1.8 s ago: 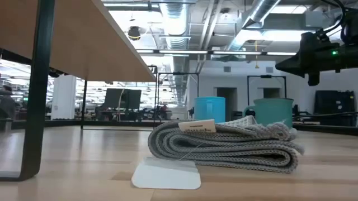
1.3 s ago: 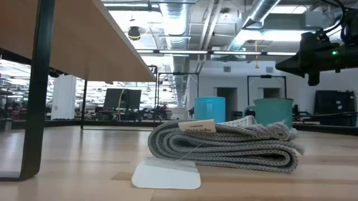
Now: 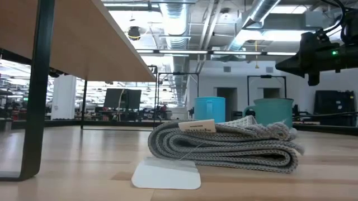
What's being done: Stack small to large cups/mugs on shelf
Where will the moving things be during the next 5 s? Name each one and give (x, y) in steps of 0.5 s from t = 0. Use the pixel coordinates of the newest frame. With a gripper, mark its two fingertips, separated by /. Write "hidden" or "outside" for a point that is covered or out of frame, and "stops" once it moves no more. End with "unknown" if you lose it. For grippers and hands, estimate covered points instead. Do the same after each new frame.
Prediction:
robot's left gripper: (93, 71)/(93, 71) (93, 71)/(93, 71) (93, 71)/(93, 71) (93, 71)/(93, 71) (93, 70)/(93, 70) (90, 67)/(92, 67) (88, 31)/(91, 28) outside outside outside outside

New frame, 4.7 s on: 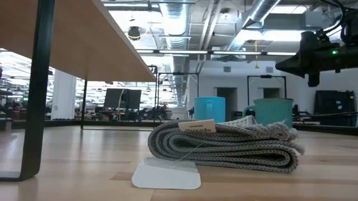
robot's left gripper: outside outside outside outside outside outside outside (231, 1)/outside (210, 10)/(211, 3) (172, 19)/(173, 13) (142, 18)/(144, 13)
robot's right gripper: (275, 67)/(276, 68) (275, 66)/(276, 69) (275, 66)/(276, 69) (275, 66)/(276, 69) (275, 66)/(276, 69) (275, 66)/(276, 69) (275, 65)/(276, 68) (274, 63)/(274, 65) (274, 63)/(274, 65) (274, 52)/(274, 55) (281, 19)/(280, 23)

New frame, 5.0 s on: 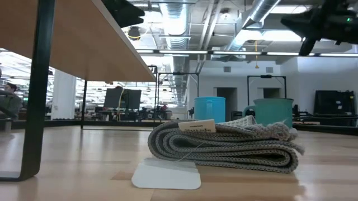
robot's left gripper: (142, 18)/(144, 13) (122, 25)/(123, 20) (118, 27)/(121, 22) (118, 30)/(121, 25) (118, 31)/(120, 26) (118, 33)/(120, 28) (118, 35)/(120, 30) (118, 35)/(120, 30) (118, 36)/(120, 31) (116, 42)/(119, 37) (116, 43)/(118, 38)
robot's right gripper: (281, 19)/(280, 23) (280, 22)/(277, 32) (281, 22)/(280, 33) outside/(282, 3) outside outside outside/(264, 1) (296, 6)/(285, 20) (341, 7)/(318, 25) outside/(343, 40) outside

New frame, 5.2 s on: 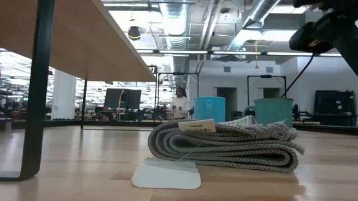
clear glass mug: hidden hidden hidden hidden hidden hidden (337, 82) (261, 59) (234, 40) (215, 24) (197, 32)
robot's right gripper: outside outside/(357, 86) outside/(356, 90) outside outside outside (315, 79)/(315, 80) (251, 60)/(251, 60) (229, 41)/(229, 41) (214, 23)/(214, 23) (195, 32)/(195, 32)

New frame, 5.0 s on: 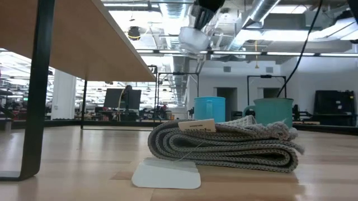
clear glass mug: (197, 32) (176, 35) (188, 54) (189, 66) (185, 70) (181, 78) (183, 102) (182, 107) (183, 108) (183, 108) (182, 112)
robot's left gripper: (117, 42)/(118, 37) (116, 44)/(117, 39) (116, 46)/(117, 42) (115, 44)/(116, 40) (111, 35)/(112, 31) (111, 35)/(112, 31) (111, 35)/(112, 31) (111, 36)/(112, 32) stops
robot's right gripper: (195, 32)/(195, 32) (175, 32)/(175, 32) (187, 49)/(187, 49) (184, 65)/(184, 65) (183, 67)/(183, 67) (182, 72)/(182, 72) (183, 97)/(183, 97) (182, 104)/(182, 104) (182, 104)/(182, 104) (183, 104)/(183, 104) (185, 113)/(185, 113)

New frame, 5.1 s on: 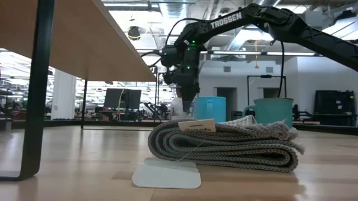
clear glass mug: (182, 113) (179, 114) (173, 115) (167, 115) stops
robot's left gripper: (110, 39)/(111, 34) (110, 39)/(111, 34) (110, 39)/(111, 34) (110, 40)/(111, 35) (110, 39)/(111, 35) (110, 36)/(111, 32) (108, 16)/(109, 13) (119, 26)/(119, 22) (135, 32)/(134, 27) (138, 38)/(138, 34) (138, 39)/(139, 35)
robot's right gripper: (183, 113)/(183, 113) (179, 114)/(180, 114) (171, 112)/(172, 112) (163, 109)/(164, 109) (164, 92)/(166, 93) (174, 53)/(177, 56) (186, 19)/(189, 23) (184, 15)/(186, 20) (196, 22)/(198, 26) (198, 26)/(199, 30) (221, 32)/(221, 35)

